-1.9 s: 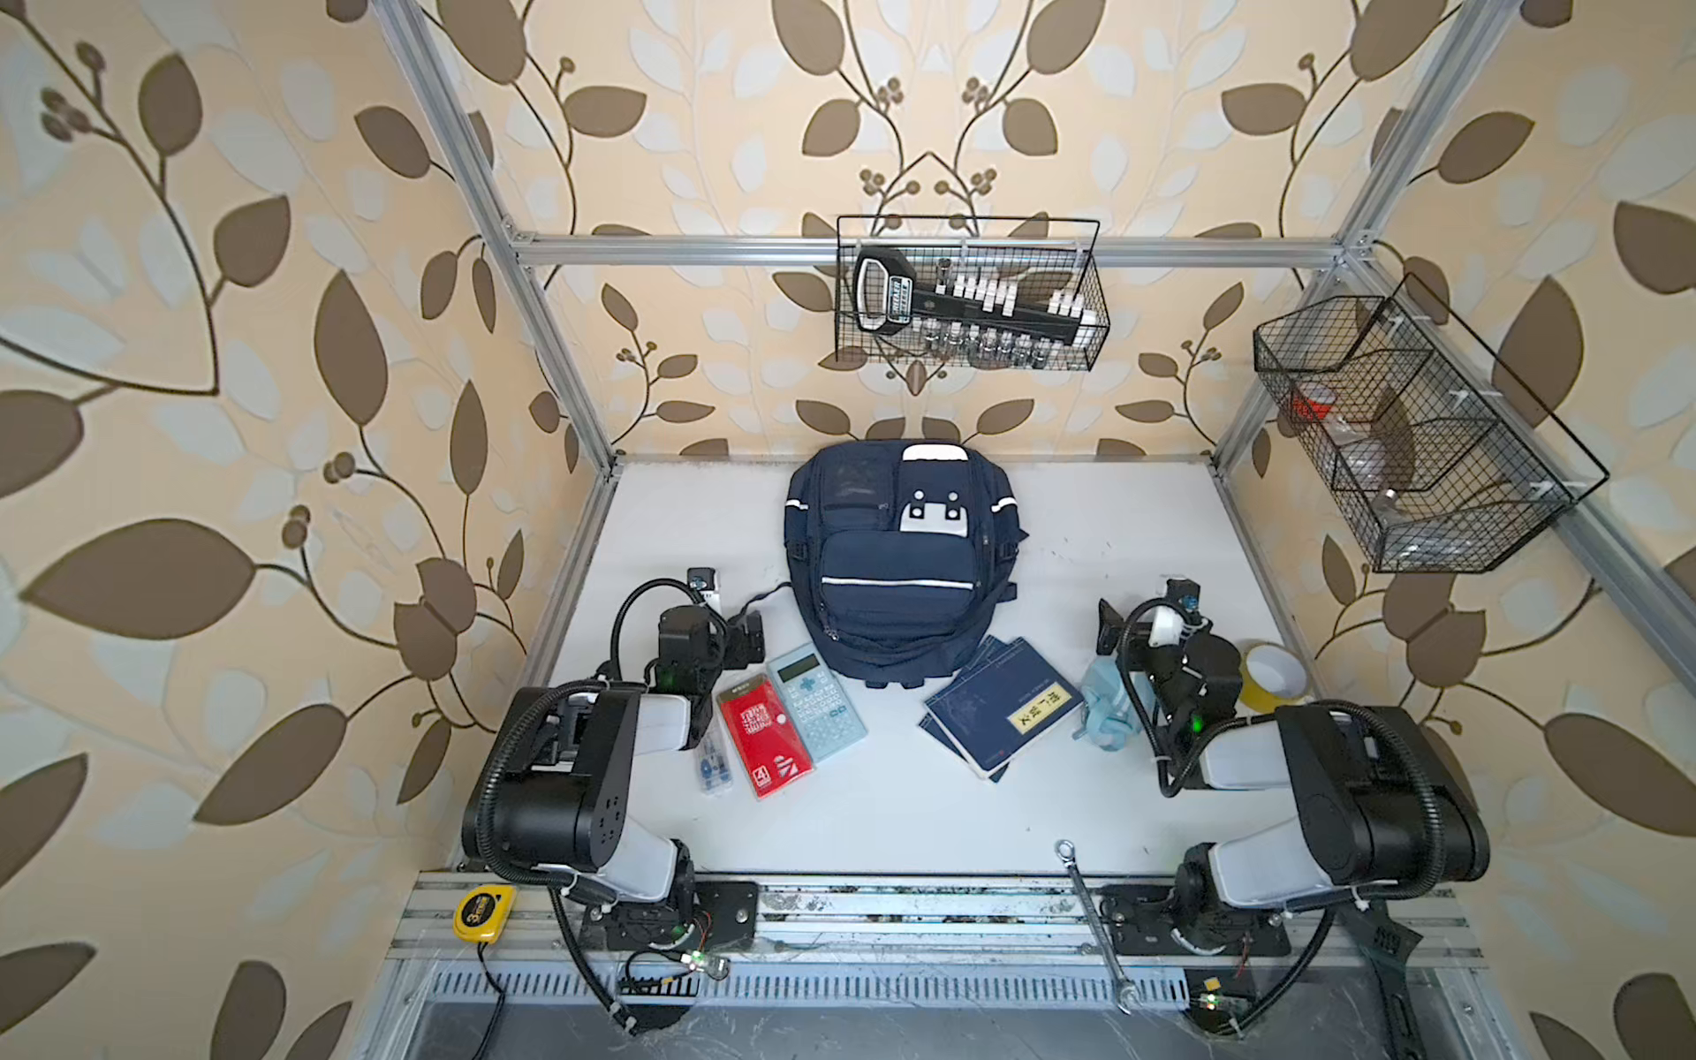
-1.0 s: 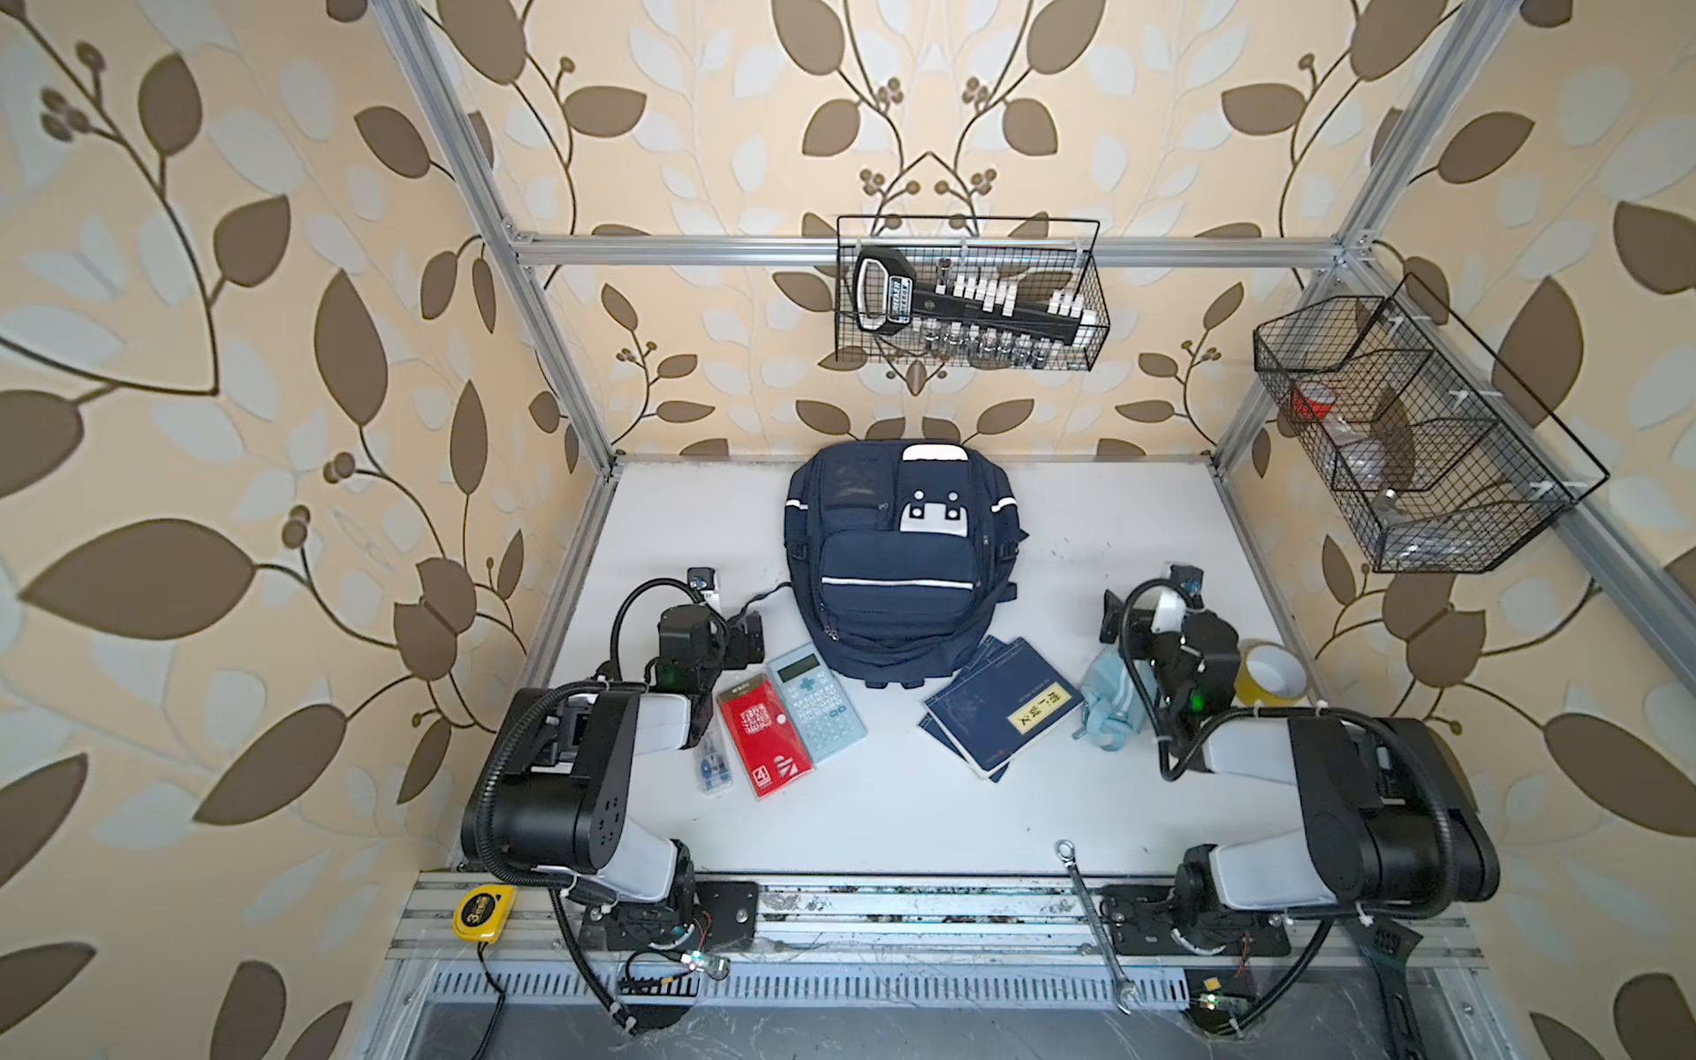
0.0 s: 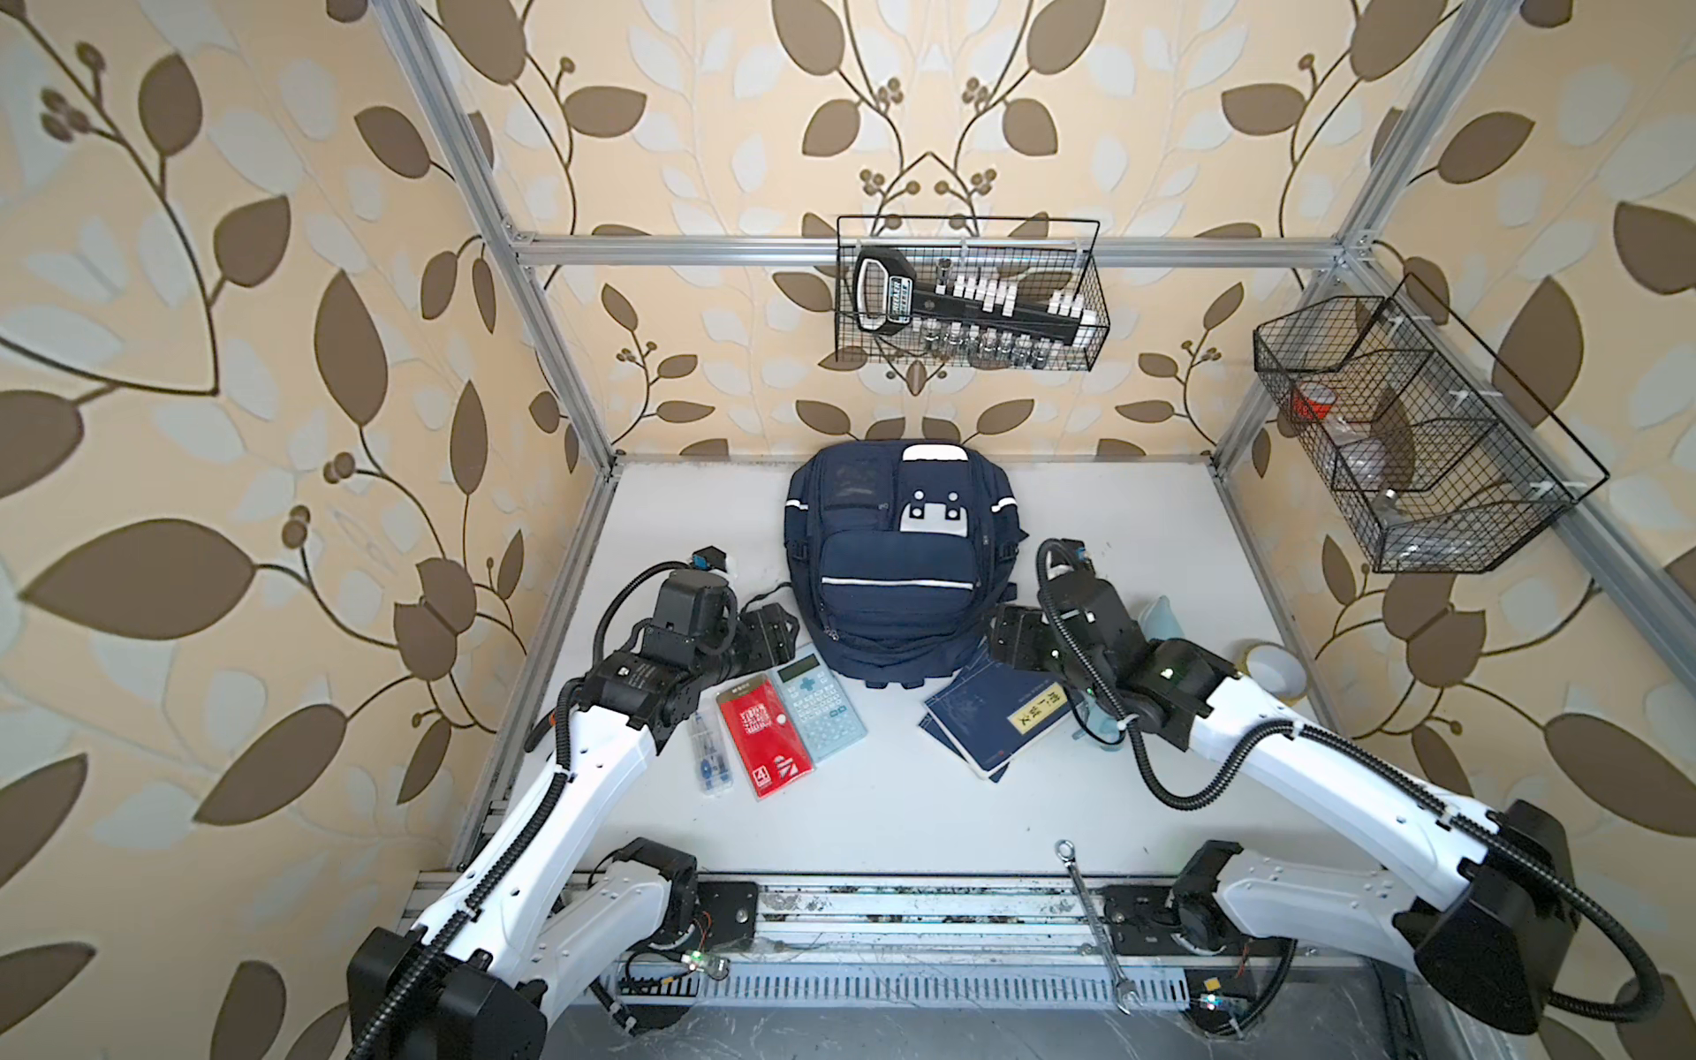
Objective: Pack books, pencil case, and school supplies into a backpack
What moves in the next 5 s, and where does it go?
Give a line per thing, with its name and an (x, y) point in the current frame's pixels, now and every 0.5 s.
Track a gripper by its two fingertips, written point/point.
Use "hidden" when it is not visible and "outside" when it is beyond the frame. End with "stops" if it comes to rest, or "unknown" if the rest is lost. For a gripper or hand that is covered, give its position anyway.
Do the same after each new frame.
navy blue backpack: (901, 559) (901, 559) (901, 559) (901, 559) (901, 559) (901, 559) (898, 562) (885, 596) stops
robot's left gripper: (748, 639)/(796, 626) (765, 661)/(805, 648) (767, 673)/(802, 656) (787, 640)/(803, 628) (792, 623)/(808, 607) (810, 619)/(814, 613) (816, 597)/(817, 596) (806, 664)/(807, 663) stops
robot's right gripper: (985, 618)/(1041, 624) (933, 609)/(970, 611) (865, 651)/(895, 643) (837, 630)/(865, 624) (834, 631)/(862, 625) (833, 633)/(861, 628) (865, 632)/(891, 629) (841, 676)/(860, 672) (811, 677)/(832, 673) stops

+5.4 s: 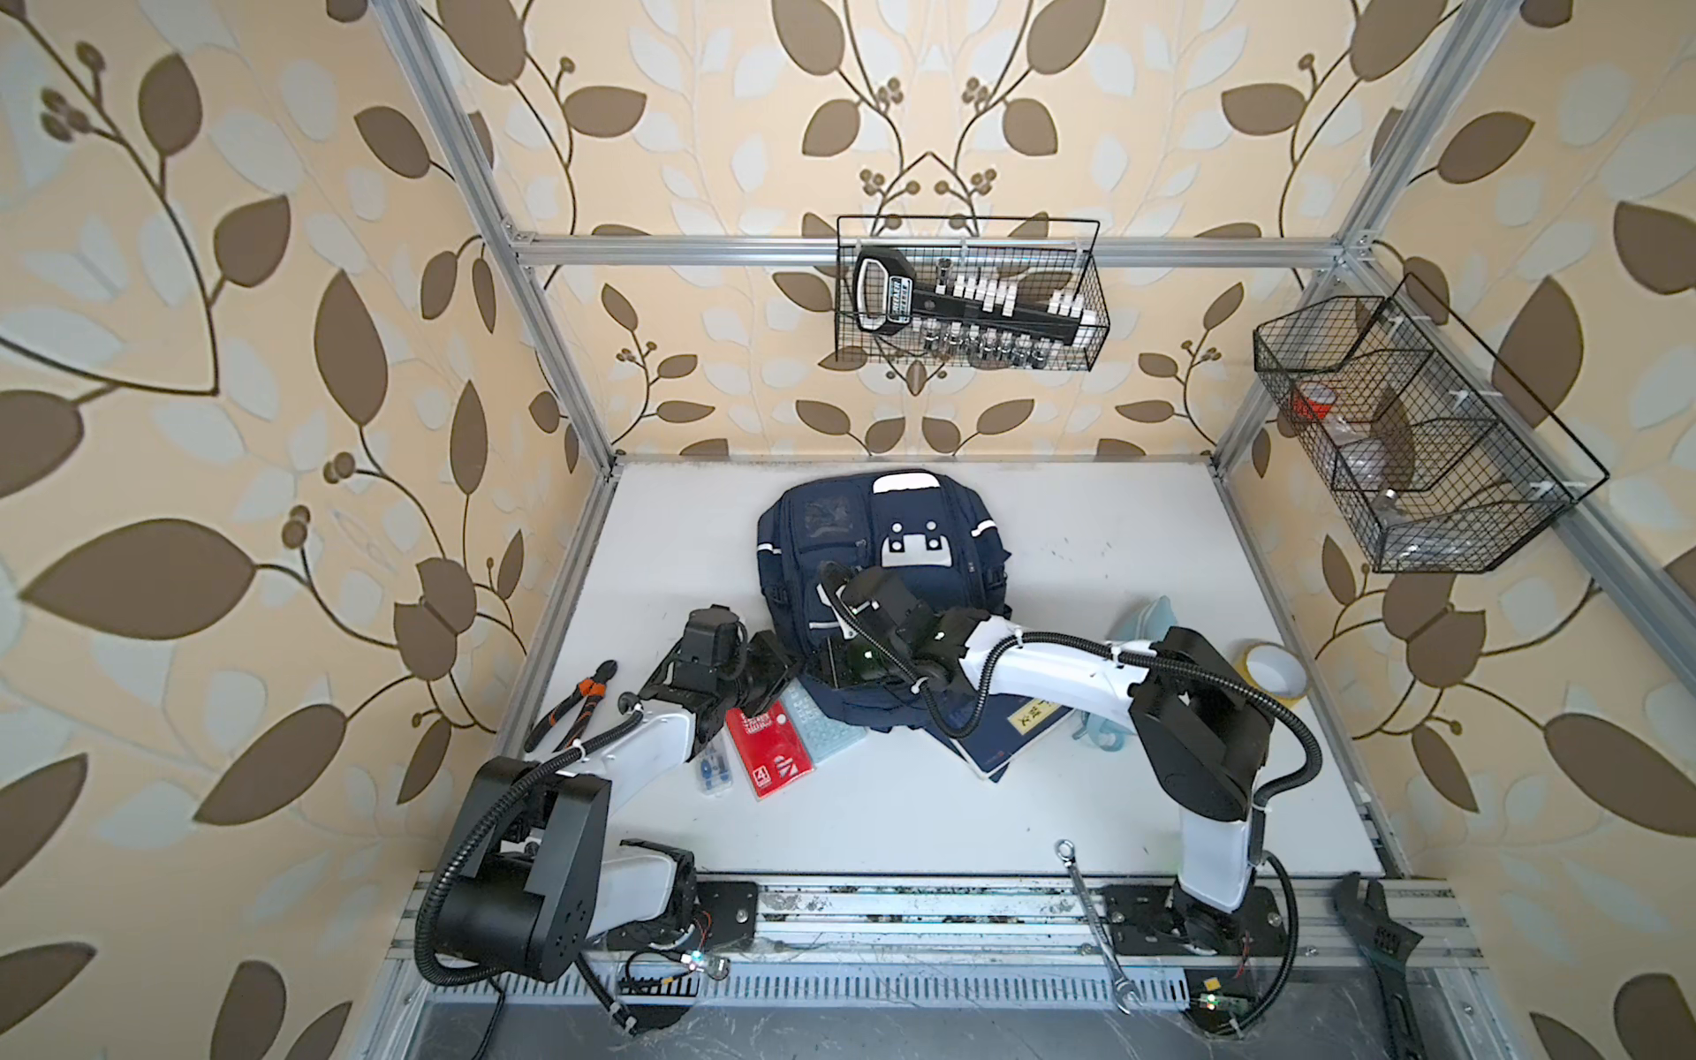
robot's left gripper: (801, 660)/(801, 659) (801, 660)/(801, 659) (800, 661)/(801, 660) (800, 661)/(801, 660) (804, 657)/(805, 656) (803, 651)/(804, 650) (795, 646)/(797, 643) (796, 675)/(821, 642) (838, 708)/(864, 667) (859, 686)/(864, 677) (856, 645)/(857, 643)
robot's right gripper: (807, 667)/(818, 665) (804, 663)/(824, 660) (808, 677)/(821, 674) (816, 670)/(819, 669) (842, 651)/(845, 650) (900, 652)/(903, 652) (935, 653)/(938, 653) (936, 653)/(938, 653) (936, 651)/(938, 651) (938, 648)/(941, 648) (964, 624)/(967, 625)

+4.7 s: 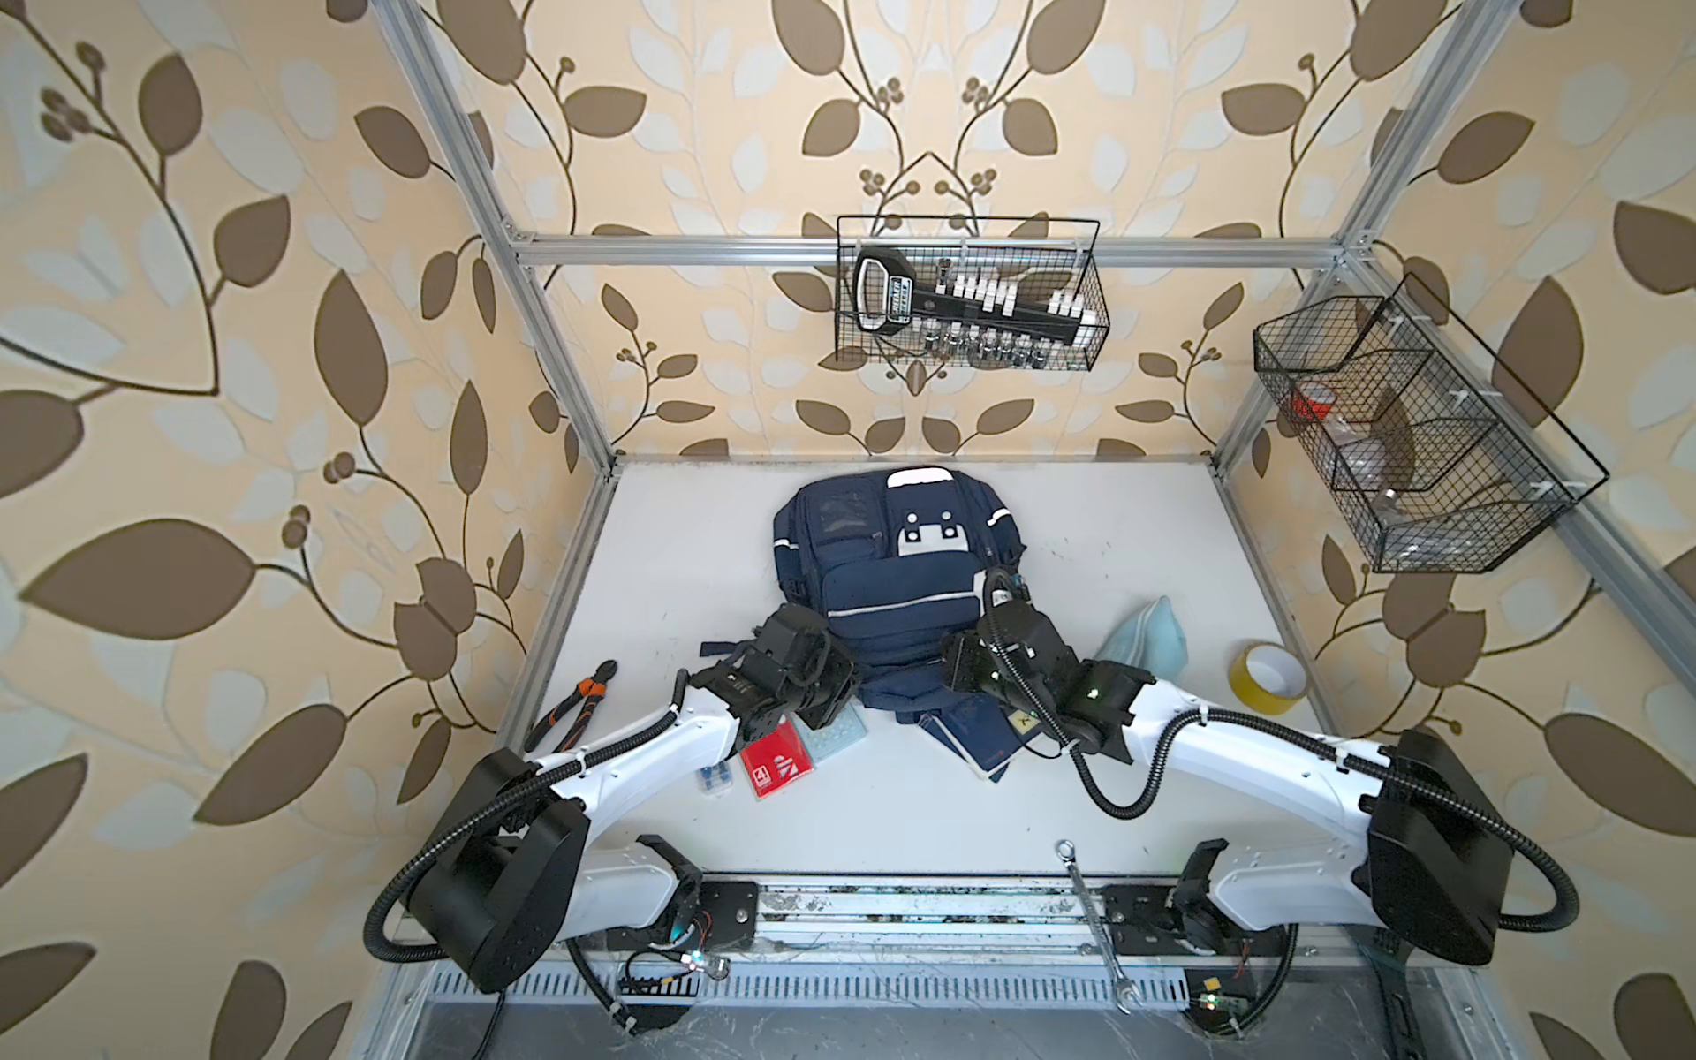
robot's left gripper: (861, 674)/(862, 672) (851, 647)/(852, 646) (841, 655)/(842, 653) (833, 659)/(834, 658) (811, 665)/(812, 664) (809, 686)/(840, 647) (858, 715)/(896, 669) (899, 683)/(900, 682) (887, 687)/(899, 671) (885, 709)/(913, 668) (877, 717)/(911, 659)
robot's right gripper: (942, 643)/(945, 644) (991, 622)/(994, 622) (1017, 610)/(1019, 611) (1003, 578)/(1005, 578) (1010, 583)/(1011, 584) (1026, 587)/(1027, 588) (1004, 602)/(1005, 602) stops

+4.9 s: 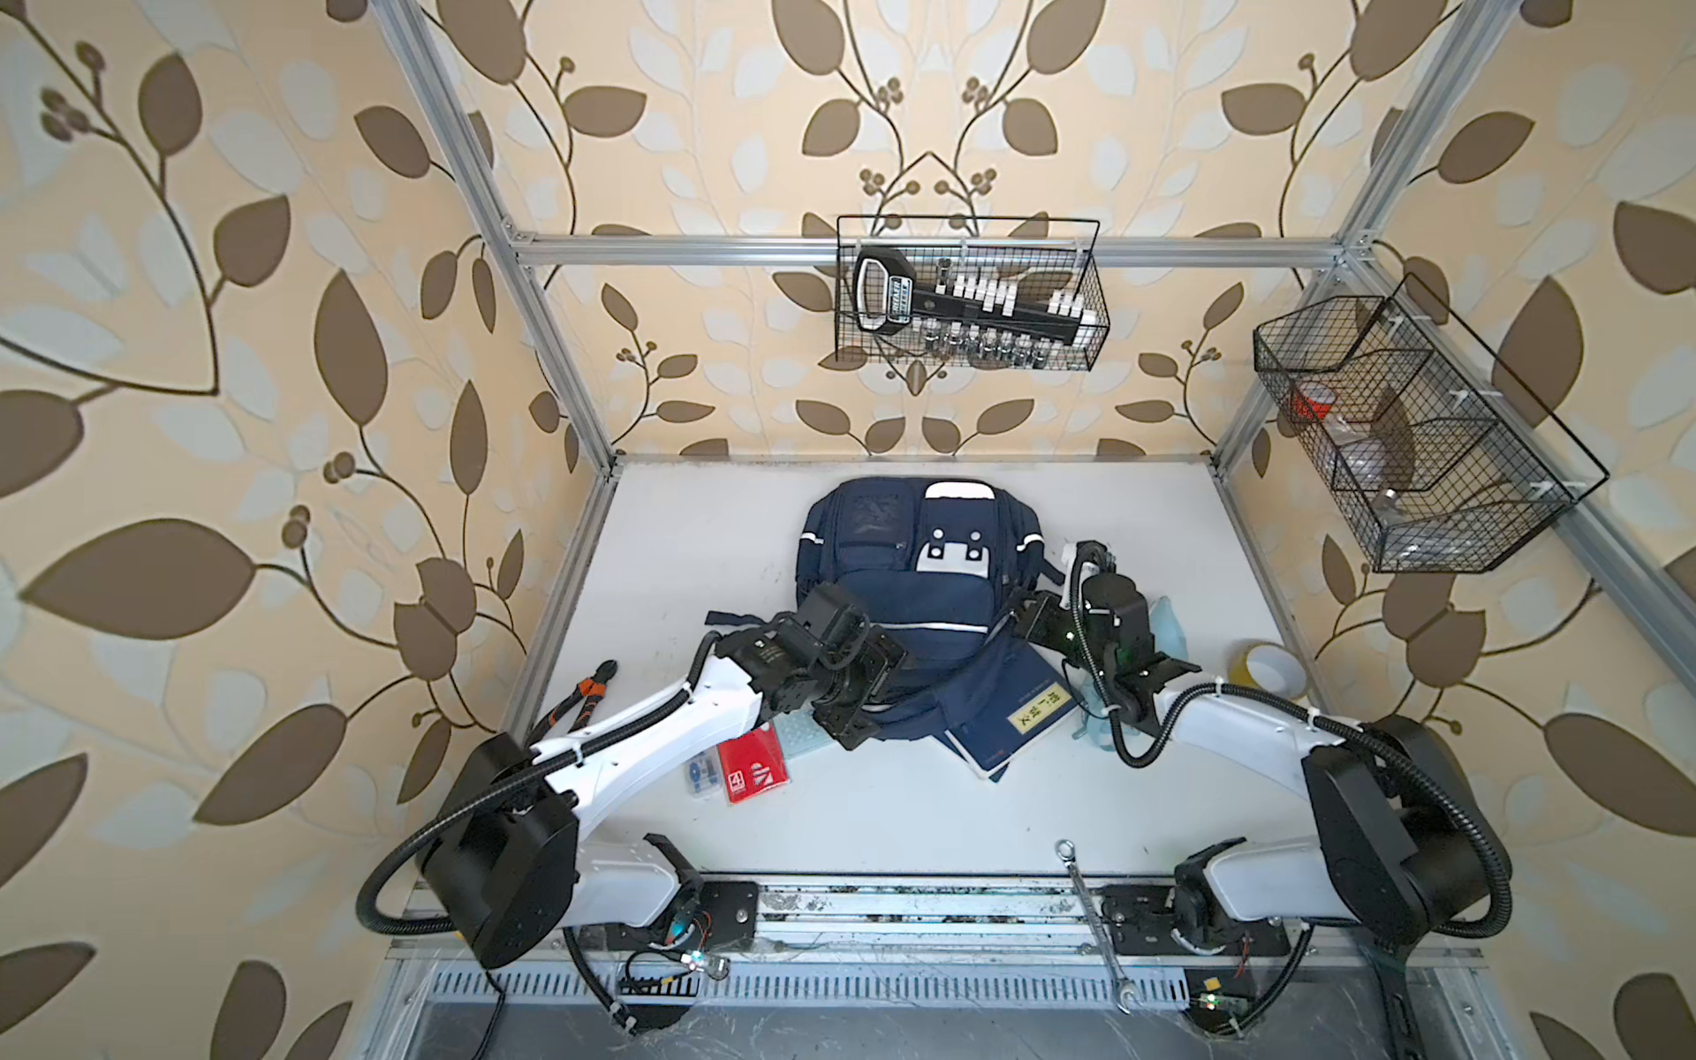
robot's left gripper: (879, 724)/(915, 665) (888, 721)/(914, 676) (912, 700)/(912, 698) (903, 684)/(904, 683) (903, 695)/(909, 683) (883, 654)/(901, 636) (891, 672)/(894, 670) (889, 683)/(894, 679) (893, 696)/(894, 694) stops
robot's right gripper: (1013, 596)/(1015, 597) (1013, 595)/(1015, 595) (1016, 592)/(1018, 593) (1029, 580)/(1031, 581) (1030, 558)/(1062, 568) (1005, 604)/(1025, 609) (929, 679)/(943, 681) (954, 721)/(970, 723) (993, 627)/(1015, 635) (972, 639)/(991, 647) (963, 646)/(979, 654)

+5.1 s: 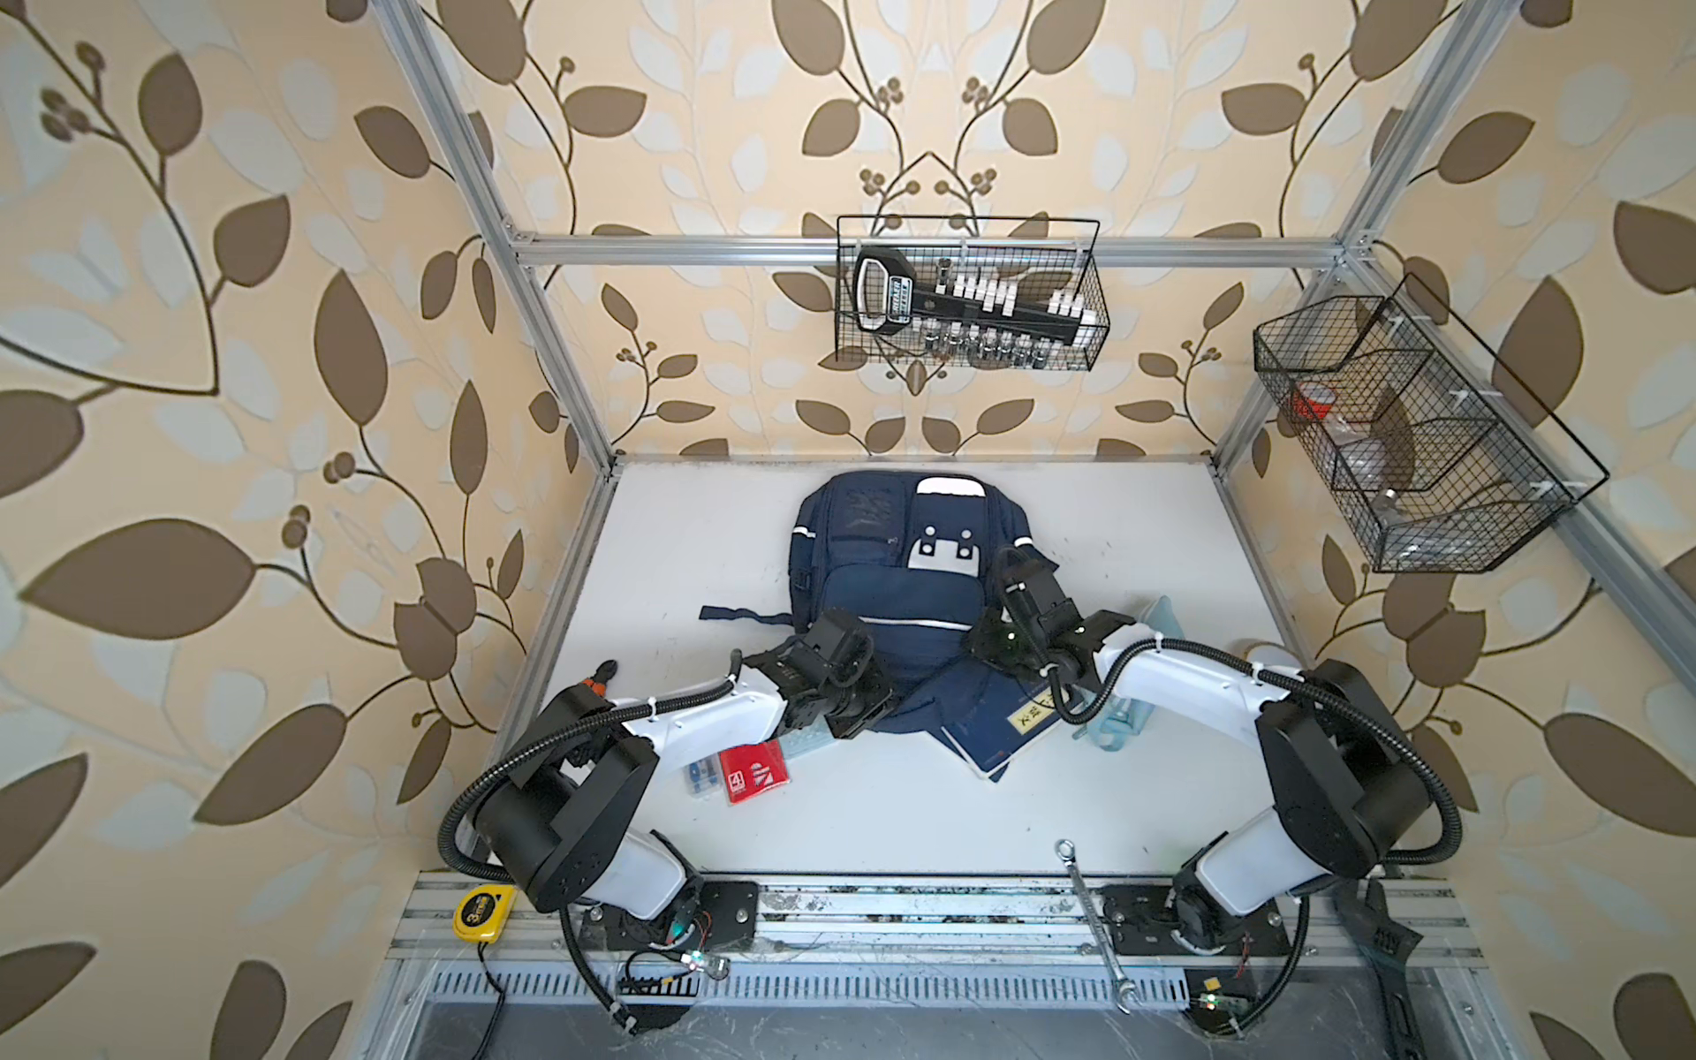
robot's left gripper: (897, 704)/(898, 703) (898, 703)/(899, 702) (900, 703)/(901, 703) (900, 703)/(901, 702) (902, 703)/(903, 702) (903, 702)/(904, 701) (904, 703)/(904, 702) (904, 703)/(905, 702) (905, 703)/(906, 703) (899, 702)/(918, 687) (880, 644)/(929, 610)
robot's right gripper: (961, 641)/(977, 649) (962, 618)/(971, 623) (960, 622)/(970, 629) (965, 633)/(979, 641) (968, 634)/(973, 637) (970, 632)/(972, 632) (966, 624)/(974, 627) (955, 620)/(976, 627) (956, 623)/(968, 627) (959, 613)/(961, 613) (955, 561)/(956, 562)

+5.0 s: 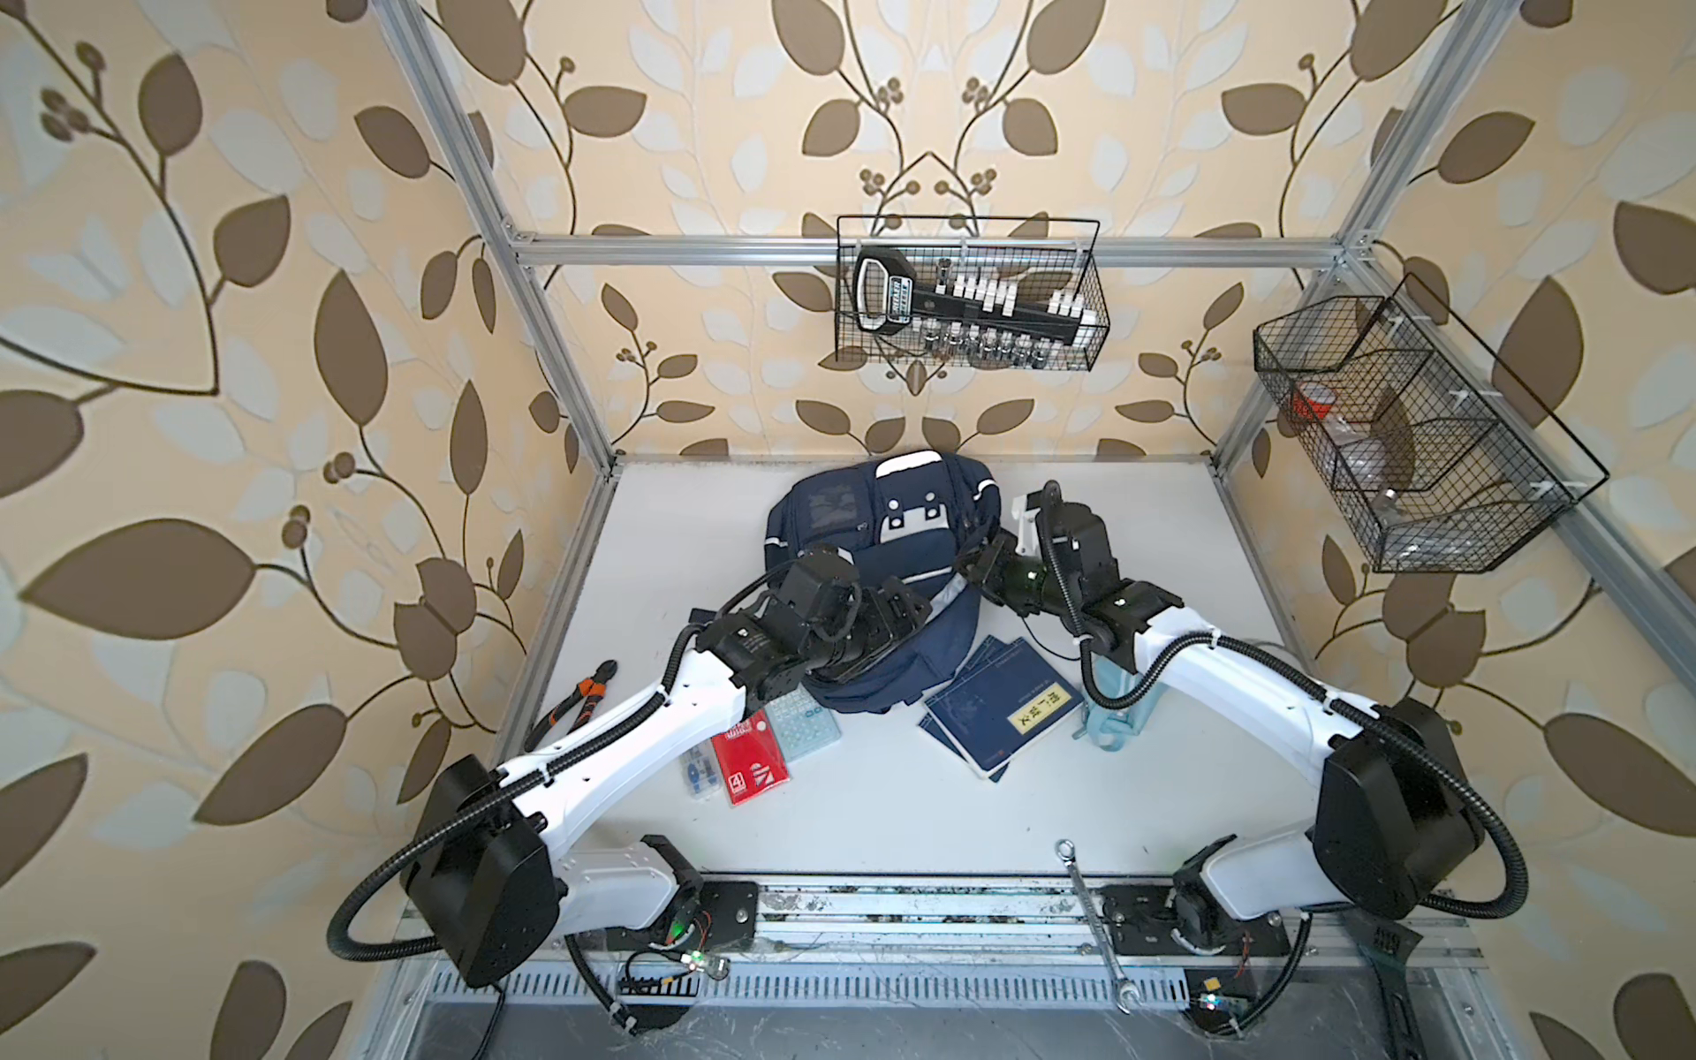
robot's left gripper: (880, 644)/(929, 610) (887, 605)/(945, 590) (885, 613)/(929, 624) (886, 627)/(911, 635) (904, 635)/(905, 635) (906, 590)/(908, 590) (919, 578)/(920, 578) (907, 577)/(908, 577) (903, 577)/(904, 577) (904, 566)/(905, 566) (901, 590)/(902, 590)
robot's right gripper: (955, 561)/(956, 562) (951, 559)/(952, 560) (957, 557)/(959, 558) (966, 555)/(967, 556) (968, 554)/(969, 555) (982, 572)/(1003, 583) (933, 615)/(939, 617) (948, 673)/(950, 674) (953, 595)/(989, 602) (1034, 675)/(1083, 693) (1047, 706)/(1079, 736)

